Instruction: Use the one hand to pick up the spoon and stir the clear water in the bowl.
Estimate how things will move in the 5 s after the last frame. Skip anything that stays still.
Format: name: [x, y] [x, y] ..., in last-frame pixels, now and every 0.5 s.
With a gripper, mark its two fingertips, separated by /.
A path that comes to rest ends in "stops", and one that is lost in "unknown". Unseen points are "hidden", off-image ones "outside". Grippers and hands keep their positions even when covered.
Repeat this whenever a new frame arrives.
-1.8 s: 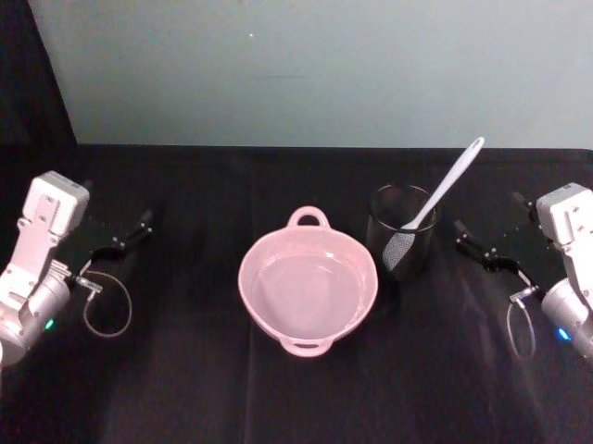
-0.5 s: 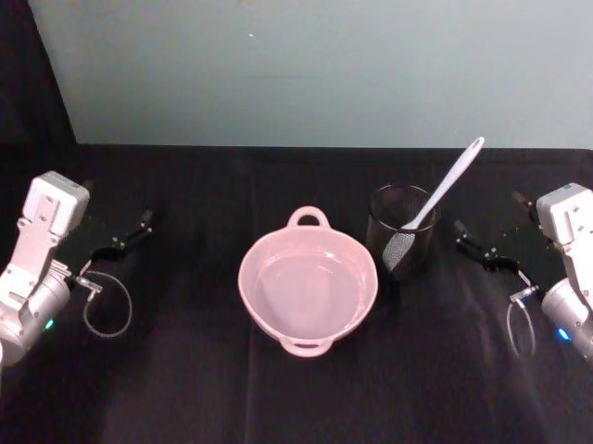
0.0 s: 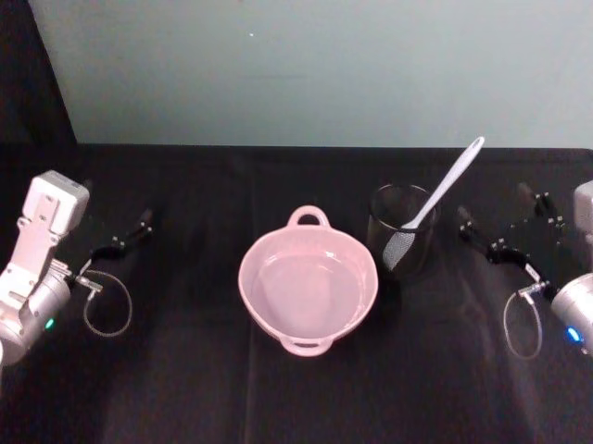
light grey spatula spoon: [430, 206] [430, 206] [430, 206] [430, 206] [430, 206] [430, 206] [430, 202] [430, 183] [422, 154] [373, 161] [330, 222]
robot's right gripper: [460, 213]/[517, 190] [463, 175]/[513, 173] [447, 164]/[490, 173] [434, 158]/[476, 167] [437, 158]/[474, 166] [448, 161]/[465, 164] [455, 163]/[461, 164] [449, 137]/[456, 137] [445, 100]/[452, 96] [374, 121]/[380, 115] [330, 181]/[336, 175]

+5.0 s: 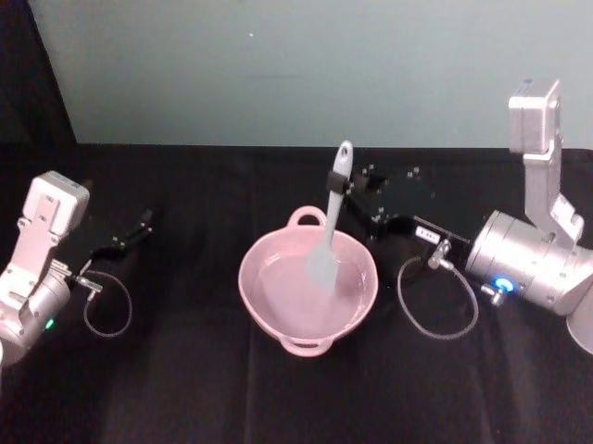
light grey spatula spoon: [330, 222] [308, 237] [286, 252] [296, 218] [316, 224] [307, 246] [285, 243] [295, 223] [317, 232] [297, 248] [291, 228]
robot's right gripper: [330, 181]/[336, 175] [309, 220]/[314, 214] [279, 213]/[284, 207] [293, 180]/[299, 175] [324, 187]/[330, 182] [314, 218]/[319, 211] [278, 217]/[283, 211] [283, 188]/[289, 182] [319, 195]/[325, 189] [293, 224]/[298, 217] [278, 191]/[284, 185]

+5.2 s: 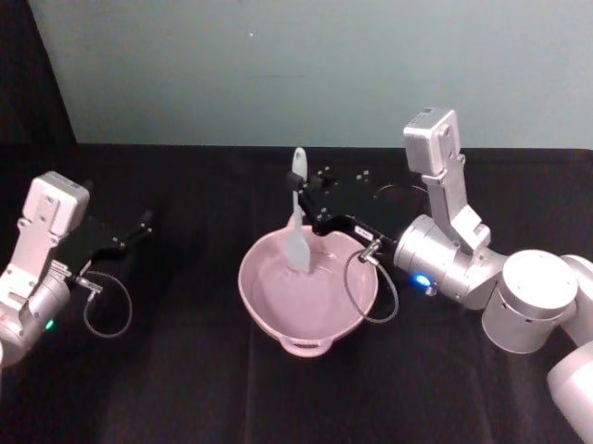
light grey spatula spoon: [297, 214] [292, 228] [287, 242] [284, 242] [295, 228] [315, 230] [295, 254] [278, 242] [305, 222] [321, 233] [291, 257]
robot's right gripper: [290, 179]/[296, 174] [329, 182]/[335, 177] [303, 215]/[309, 208] [270, 206]/[276, 200] [289, 186]/[295, 181] [314, 198]/[321, 192] [286, 226]/[291, 219] [267, 206]/[273, 200] [300, 188]/[306, 182] [324, 205]/[330, 199] [285, 231]/[291, 224]

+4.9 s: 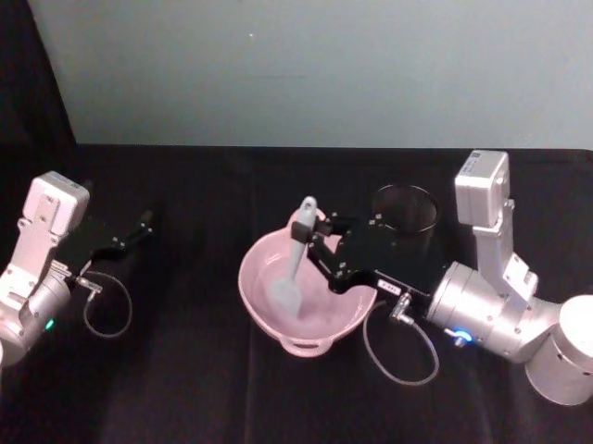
light grey spatula spoon: [295, 260] [278, 244] [301, 227] [305, 236] [321, 210] [375, 162] [429, 141] [431, 159] [428, 180] [425, 196] [423, 204]
robot's right gripper: [294, 230]/[299, 222] [269, 217]/[274, 210] [292, 192]/[298, 186] [305, 212]/[311, 206] [321, 174]/[328, 168] [387, 118]/[395, 115] [459, 91]/[468, 91] [461, 111]/[469, 112] [453, 139]/[460, 141] [448, 155]/[455, 157] [446, 164]/[453, 166]

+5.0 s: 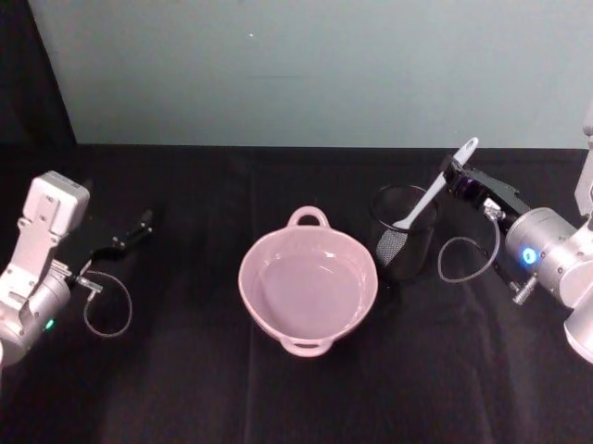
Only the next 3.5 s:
robot's right gripper: [446, 164]/[453, 166] [442, 169]/[449, 171] [436, 166]/[453, 170] [425, 162]/[464, 172] [430, 172]/[481, 178] [472, 183]/[532, 177] [517, 222]/[580, 214] [508, 236]/[568, 228]

